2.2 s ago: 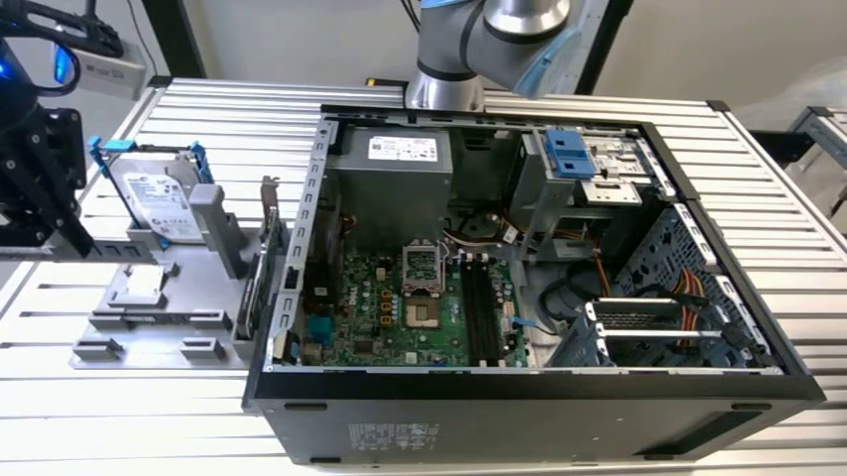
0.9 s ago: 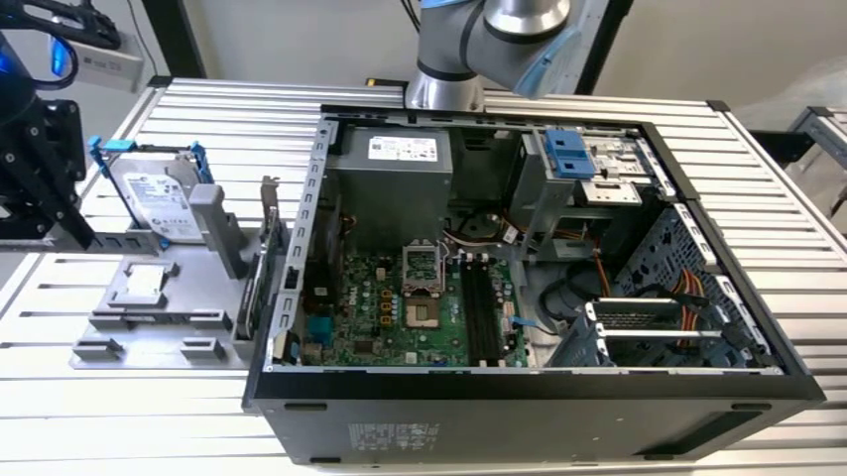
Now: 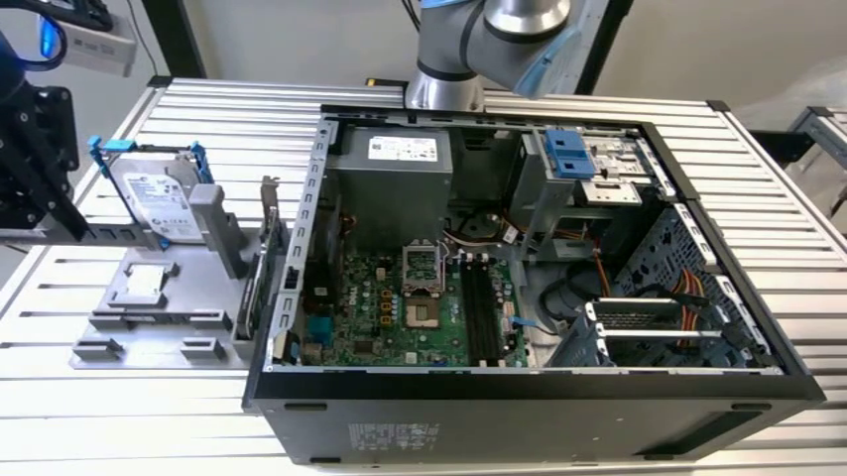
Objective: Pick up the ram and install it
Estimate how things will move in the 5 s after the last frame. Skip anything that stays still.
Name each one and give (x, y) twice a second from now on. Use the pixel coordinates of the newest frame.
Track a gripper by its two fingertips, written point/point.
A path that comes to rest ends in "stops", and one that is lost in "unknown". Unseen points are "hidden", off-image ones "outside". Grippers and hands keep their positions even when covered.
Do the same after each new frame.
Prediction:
RAM stick: (62, 235) (59, 231) (57, 229) (57, 228) (60, 227) (66, 226) (77, 225) (89, 225) (102, 225) (113, 224) (124, 223)
black robot gripper: (52, 235)/(62, 226) (48, 231)/(59, 222) (46, 229)/(57, 219) (46, 228)/(57, 219) (50, 226)/(60, 217) (56, 225)/(66, 216) (66, 224)/(77, 215) (78, 223)/(89, 214) (91, 222)/(101, 213) (103, 221)/(112, 212) (114, 220)/(123, 211)

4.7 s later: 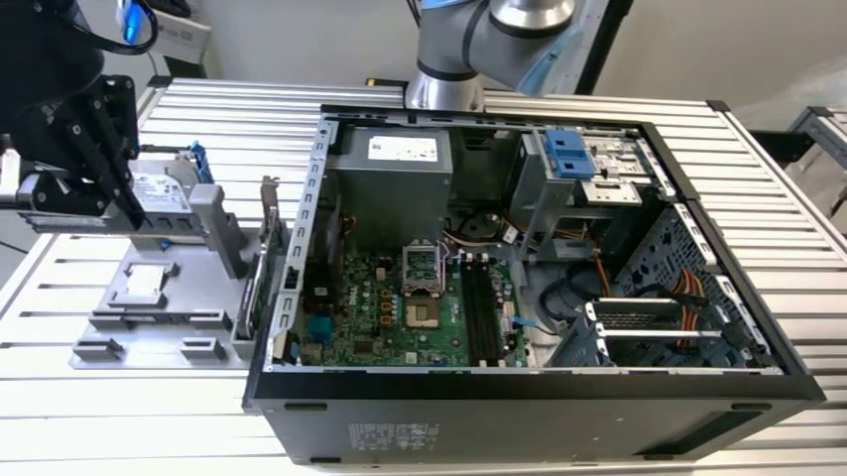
RAM stick: (118, 223) (128, 223) (138, 222) (152, 222) (164, 221) (176, 220) (190, 219) (203, 219) (217, 218) (230, 218) (241, 218)
black robot gripper: (107, 221)/(116, 212) (118, 220)/(127, 211) (129, 220)/(138, 210) (143, 219)/(152, 210) (155, 218)/(164, 209) (168, 217)/(176, 208) (182, 216)/(190, 207) (196, 216)/(203, 206) (210, 215)/(217, 205) (224, 214)/(230, 205) (235, 214)/(241, 204)

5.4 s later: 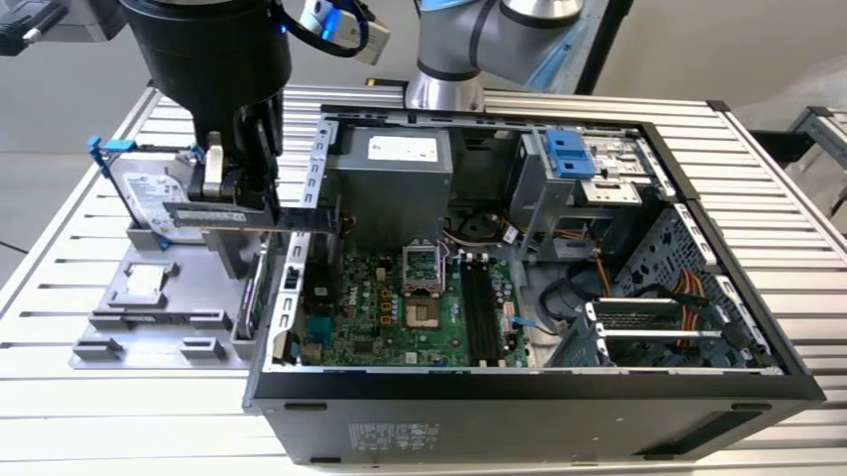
RAM stick: (249, 217) (258, 216) (267, 215) (277, 213) (287, 212) (297, 211) (306, 210) (315, 208) (324, 206) (334, 205) (342, 204)
black robot gripper: (242, 213)/(249, 204) (252, 211)/(258, 202) (262, 210)/(267, 200) (272, 208)/(277, 199) (282, 207)/(287, 197) (292, 205)/(297, 196) (302, 204)/(306, 195) (312, 202)/(315, 193) (322, 200)/(324, 190) (332, 199)/(335, 189) (342, 197)/(344, 188)

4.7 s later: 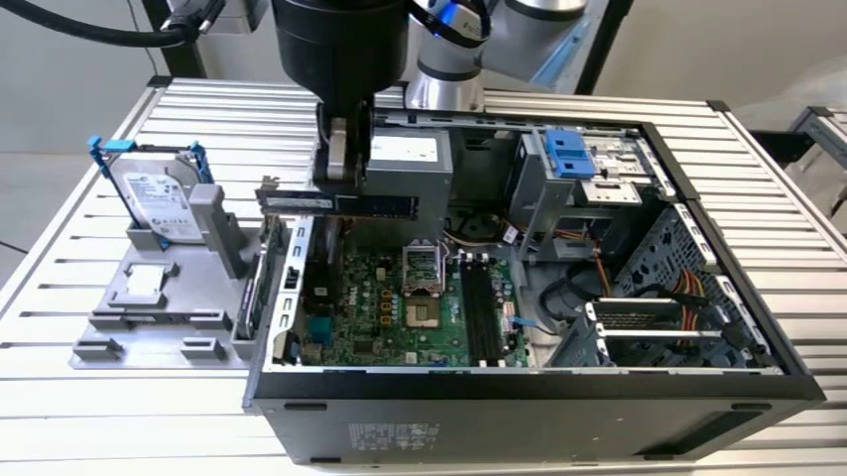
RAM stick: (337, 205) (346, 203) (355, 202) (363, 201) (372, 199) (381, 197) (391, 196) (402, 194) (415, 194) (427, 193) (439, 192)
black robot gripper: (336, 198)/(339, 189) (346, 197)/(348, 187) (356, 195)/(358, 186) (366, 194)/(367, 184) (376, 192)/(376, 183) (386, 191)/(386, 181) (397, 189)/(397, 180) (409, 188)/(408, 178) (422, 187)/(420, 178) (435, 186)/(433, 177) (447, 185)/(444, 176)

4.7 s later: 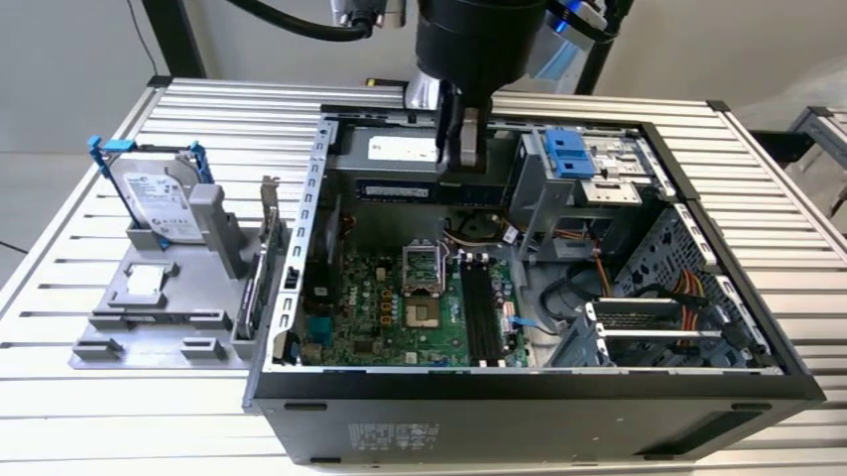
RAM stick: (433, 192) (443, 192) (453, 191) (462, 190) (469, 190) (476, 190) (482, 190) (491, 188) (500, 188) (506, 187) (508, 186)
black robot gripper: (441, 185)/(438, 176) (451, 185)/(448, 176) (461, 185)/(458, 175) (470, 184)/(467, 175) (477, 184)/(474, 175) (484, 184)/(481, 175) (491, 183)/(488, 174) (500, 182)/(496, 172) (510, 181)/(506, 172) (515, 180)/(511, 171) (517, 180)/(513, 171)

